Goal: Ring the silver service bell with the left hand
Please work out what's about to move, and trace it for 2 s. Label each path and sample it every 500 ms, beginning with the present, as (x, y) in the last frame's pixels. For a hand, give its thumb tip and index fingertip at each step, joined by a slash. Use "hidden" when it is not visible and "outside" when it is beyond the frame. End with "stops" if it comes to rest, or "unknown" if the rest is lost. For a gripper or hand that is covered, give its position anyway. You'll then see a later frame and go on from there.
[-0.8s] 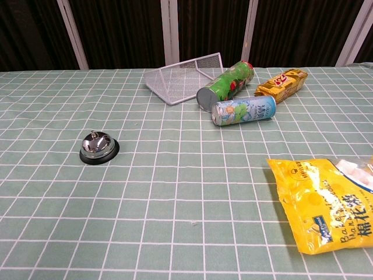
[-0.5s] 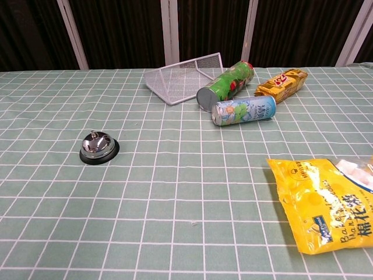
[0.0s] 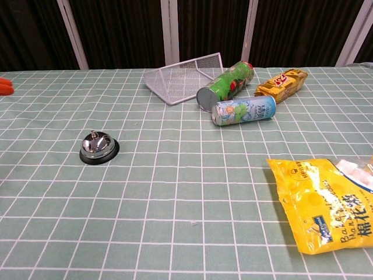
left robot hand with orange fingertips: (0, 143)/(13, 91) (58, 140)/(90, 103) (69, 156)/(104, 122) (67, 161)/(100, 129) (52, 148)/(86, 99)

